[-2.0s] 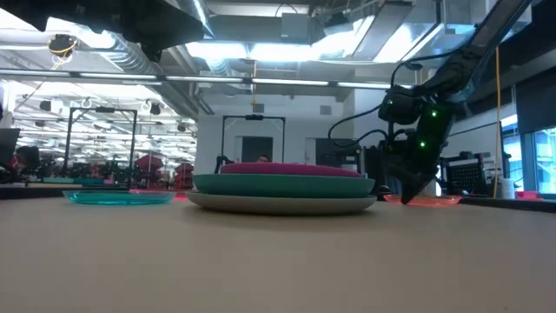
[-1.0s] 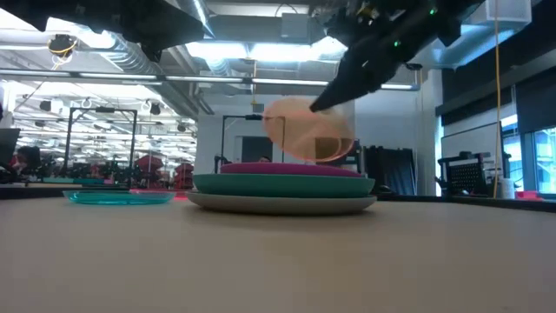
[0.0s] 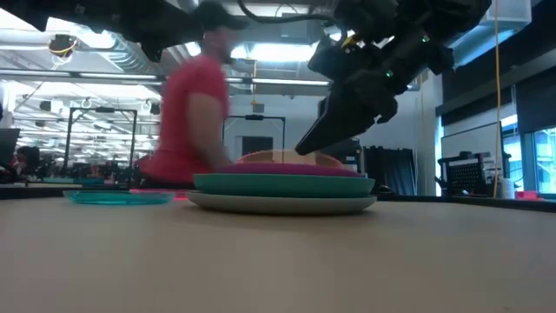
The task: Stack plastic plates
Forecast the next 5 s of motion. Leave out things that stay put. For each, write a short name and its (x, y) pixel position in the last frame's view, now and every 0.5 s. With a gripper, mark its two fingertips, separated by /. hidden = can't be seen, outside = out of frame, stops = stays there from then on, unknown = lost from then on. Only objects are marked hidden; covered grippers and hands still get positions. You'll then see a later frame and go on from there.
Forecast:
translucent teal plate: (119, 197) (119, 197) (119, 197) (119, 197) (124, 197) (134, 193) (142, 182) (185, 133) (224, 140) (263, 146) (286, 154)
robot's left gripper: (203, 34)/(201, 26) (191, 72)/(189, 66) (182, 136)/(182, 135) (146, 193)/(144, 196) (137, 199)/(136, 203) (133, 204)/(133, 204) (144, 177)/(144, 177) (188, 121)/(188, 121) (243, 92)/(243, 92) (281, 127)/(281, 127) (269, 155)/(269, 155)
robot's right gripper: (299, 152)/(298, 152) (279, 99)/(276, 104) (263, 97)/(259, 103) (258, 87)/(255, 95) (264, 99)/(259, 106) (263, 99)/(259, 105) (264, 107)/(262, 111) (309, 84)/(307, 88) (329, 87)/(331, 90) stops

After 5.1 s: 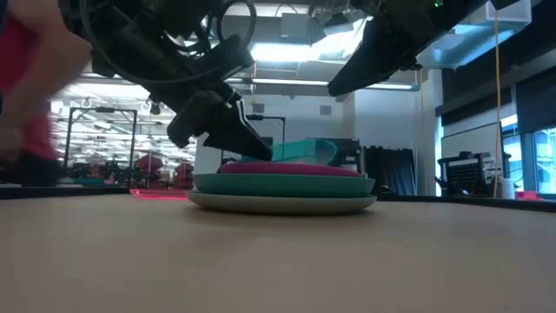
translucent pink plate: (165, 195) (165, 195) (165, 195) (165, 195) (165, 195) (164, 194) (163, 192) (206, 148) (253, 117) (272, 132) (286, 157)
robot's left gripper: (269, 156)/(269, 157) (249, 123)/(247, 125) (189, 140)/(189, 144) (165, 169)/(164, 175) (163, 188)/(163, 192) (157, 193)/(157, 196) (161, 193)/(161, 193) (202, 141)/(202, 141) (236, 96)/(236, 96) (271, 135)/(271, 135) (269, 147)/(269, 149)
robot's right gripper: (330, 90)/(331, 94) (330, 90)/(331, 94) (329, 90)/(331, 94) (330, 90)/(331, 94) (326, 107)/(327, 109) (324, 116)/(326, 116) (324, 116)/(326, 116) (331, 112)/(332, 109) (377, 112)/(376, 105) (389, 104)/(389, 98) (389, 121)/(390, 113)

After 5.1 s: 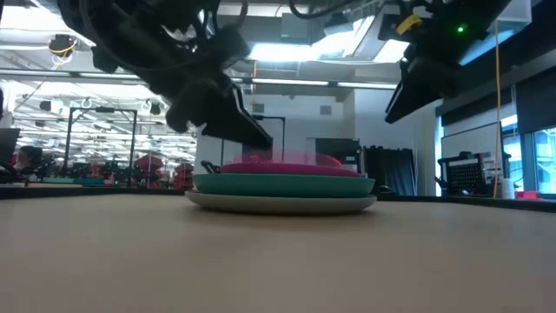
translucent green plate: hidden hidden hidden hidden hidden hidden hidden hidden (257, 156) (269, 156) (282, 156)
robot's left gripper: (269, 143)/(268, 146) (260, 118)/(262, 120) (245, 141)/(254, 140) (236, 164)/(247, 163) (237, 196)/(250, 194) (239, 197)/(245, 197) (246, 196)/(247, 196) (241, 176)/(241, 176) (242, 132)/(242, 132) (259, 107)/(259, 107) (275, 129)/(275, 129)
robot's right gripper: (388, 121)/(389, 113) (377, 148)/(377, 140) (365, 158)/(366, 150) (368, 169)/(368, 161) (367, 168)/(367, 160) (362, 165)/(363, 157) stops

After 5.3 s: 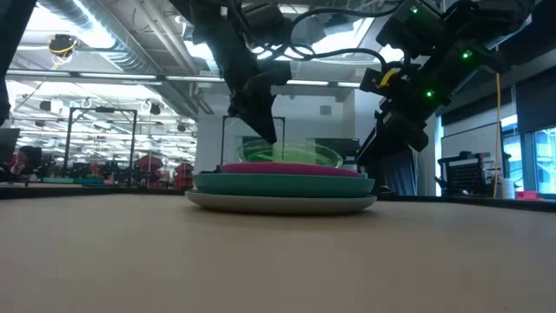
robot's left gripper: (273, 140)/(273, 140) (272, 140)/(275, 139) (276, 120)/(278, 119) (247, 62)/(247, 56) (200, 64)/(197, 57) (170, 62)/(170, 62) (147, 58)/(147, 58) (138, 56)/(138, 56) (135, 66)/(135, 66) stops
robot's right gripper: (358, 163)/(359, 156) (358, 163)/(359, 155) (358, 163)/(358, 156) (368, 102)/(366, 104) (387, 53)/(387, 53) (434, 48)/(434, 48) (452, 52)/(452, 52) (446, 71)/(446, 71) (444, 82)/(444, 82) stops

